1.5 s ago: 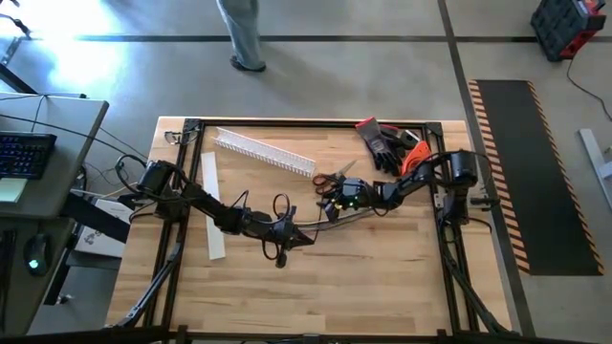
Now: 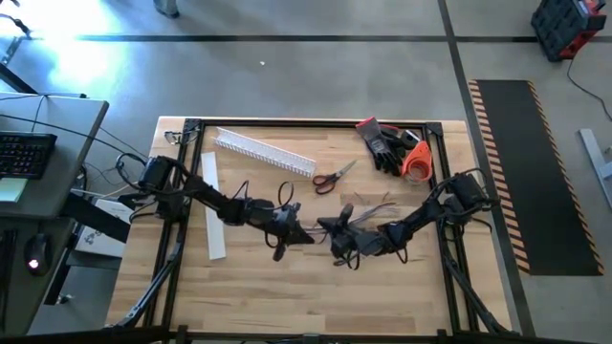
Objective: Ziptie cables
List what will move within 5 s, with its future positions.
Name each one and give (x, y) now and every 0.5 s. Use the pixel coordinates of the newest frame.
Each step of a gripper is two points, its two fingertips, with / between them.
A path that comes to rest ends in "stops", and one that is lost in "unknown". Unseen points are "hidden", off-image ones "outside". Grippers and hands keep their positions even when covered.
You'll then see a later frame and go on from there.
black zip tie: (321, 236) (318, 240) (315, 245) (314, 245) stops
robot's left gripper: (314, 242)/(314, 242) (310, 249)/(310, 249) (307, 255)/(307, 255) (307, 254)/(307, 254) (307, 255)/(307, 255) (307, 255)/(307, 255) (307, 255)/(307, 255) (309, 249)/(309, 249) stops
robot's right gripper: (317, 220)/(317, 220) (312, 232)/(312, 232) (310, 236)/(310, 236) (306, 236)/(306, 236) (308, 237)/(308, 237) (308, 240)/(308, 240) (305, 243)/(305, 243) (305, 247)/(305, 247) (305, 246)/(304, 244) (310, 239)/(308, 233) (310, 233)/(309, 233)

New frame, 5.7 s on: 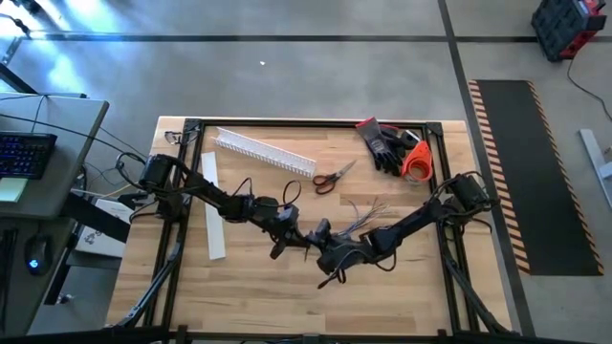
black zip tie: (308, 247) (309, 243) (312, 247) (327, 243) (325, 241) (324, 240) (322, 240) (324, 241) (324, 241) (326, 242) (332, 245)
robot's left gripper: (309, 245)/(309, 245) (310, 245)/(310, 245) (313, 246)/(313, 246) (326, 244)/(326, 244) (327, 243)/(327, 243) (327, 243)/(327, 243) (326, 244)/(326, 244) (322, 247)/(321, 252) (329, 239)/(326, 247) stops
robot's right gripper: (306, 239)/(306, 239) (312, 241)/(312, 230) (333, 245)/(336, 228) (334, 252)/(340, 236) (328, 255)/(337, 244) (326, 258)/(335, 248) (331, 248)/(332, 247) (333, 241)/(334, 241) (327, 244)/(327, 244) stops

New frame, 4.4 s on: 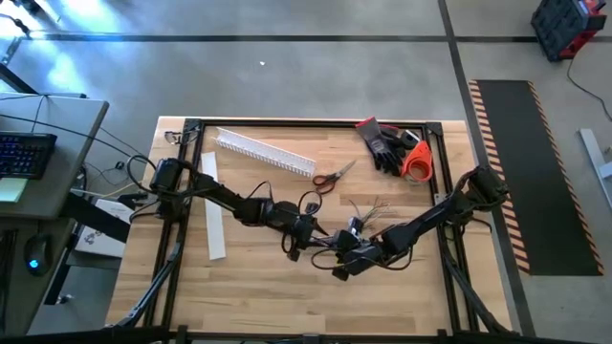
bundle of colored wires: (336, 227) (336, 227) (336, 227) (328, 229) stops
black zip tie: (325, 241) (331, 244) (337, 248) (347, 253) stops
robot's right gripper: (328, 245)/(328, 245) (328, 246)/(328, 246) (348, 258)/(348, 258) (383, 275)/(383, 275) (396, 283)/(396, 283) (363, 280)/(366, 274) (333, 253)/(339, 241) (330, 251)/(335, 239) (328, 243)/(328, 242) stops

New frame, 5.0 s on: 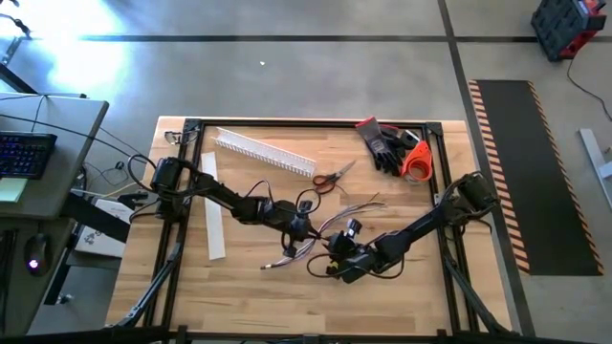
bundle of colored wires: (323, 230) (322, 232) (322, 234) (321, 236) (321, 237) (321, 237) (321, 237) (321, 238) (332, 249) (339, 266) (337, 264)
black zip tie: (348, 252) (349, 259) (350, 265) (350, 269) (350, 270) (350, 270) (349, 271) (347, 271) (344, 290) (334, 307) (334, 306)
white slotted wire duct: (265, 153) (265, 153) (265, 153) (265, 153) (265, 153) (265, 154) (269, 166) (275, 179) (285, 205) (304, 219) (309, 219)
flat white duct cover: (213, 205) (213, 205) (213, 205) (213, 205) (213, 205) (213, 206) (214, 215) (214, 225) stops
robot's left gripper: (320, 237)/(320, 237) (320, 238)/(320, 238) (318, 240)/(317, 241) (304, 207)/(303, 217) (280, 160)/(279, 167) (275, 167)/(275, 170) (279, 188)/(279, 188) (285, 187)/(285, 187) (299, 219)/(299, 219) (324, 232)/(324, 232) (314, 218)/(311, 227)
robot's right gripper: (323, 243)/(325, 238) (326, 246)/(326, 245) (341, 260)/(341, 260) (335, 257)/(336, 246) (334, 239)/(335, 225) (338, 238)/(337, 224) (337, 235)/(332, 223) (338, 230)/(338, 229) (365, 259)/(365, 259) (359, 279)/(359, 279) (358, 273)/(358, 273)

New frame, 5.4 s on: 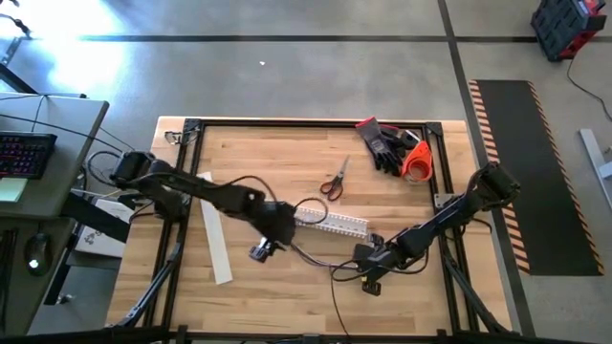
bundle of colored wires: (337, 260) (337, 258) (334, 258) (328, 258) (325, 259) (322, 260) (321, 260) (321, 259) (321, 257) (318, 244) (315, 221)
black zip tie: (337, 303) (330, 301) (326, 298) (322, 298) (320, 299) (318, 299) (318, 299) (319, 298) (322, 295) (312, 283) (307, 262)
robot's left gripper: (290, 241)/(285, 249) (289, 240)/(284, 247) (279, 242)/(278, 244) (266, 252)/(266, 252) (262, 254)/(262, 254) (266, 243)/(266, 243) (257, 244)/(255, 250) (257, 248)/(256, 248) (264, 244)/(264, 244) (259, 225)/(259, 225) (256, 202)/(256, 202)
robot's right gripper: (357, 270)/(357, 270) (353, 268)/(353, 267) (354, 270)/(354, 270) (343, 269)/(343, 266) (342, 273)/(342, 258) (341, 269)/(342, 257) (341, 268)/(341, 257) (341, 268)/(341, 257) (340, 267)/(341, 256) (349, 259)/(349, 259) (357, 223)/(357, 223)

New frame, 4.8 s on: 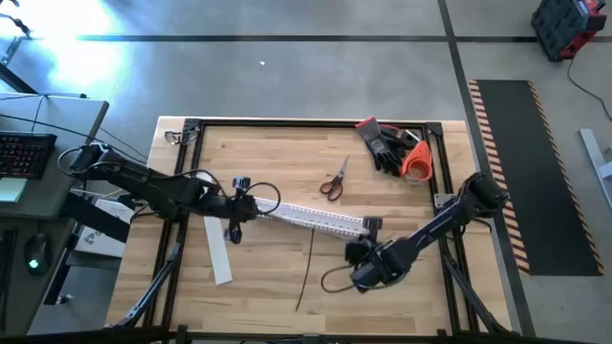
bundle of colored wires: (317, 226) (314, 212) (315, 218) (318, 221) (319, 222) (319, 223) (319, 223) (319, 223) (324, 223) stops
black zip tie: (307, 269) (306, 253) (299, 252) (300, 252) (308, 252) (309, 252) (309, 252) (309, 252) (314, 253) (320, 254) (319, 253)
robot's left gripper: (257, 210)/(257, 210) (254, 204)/(254, 204) (251, 199)/(251, 206) (256, 203)/(256, 210) (257, 208)/(257, 216) (262, 208)/(263, 216) stops
robot's right gripper: (357, 238)/(357, 238) (354, 217)/(354, 217) (354, 221)/(354, 221) (356, 227)/(356, 224) (365, 221)/(369, 210) (377, 228)/(381, 218) (370, 212)/(369, 207) (370, 219)/(370, 219) (390, 231)/(390, 231) (385, 236)/(387, 227) (381, 236)/(383, 227)

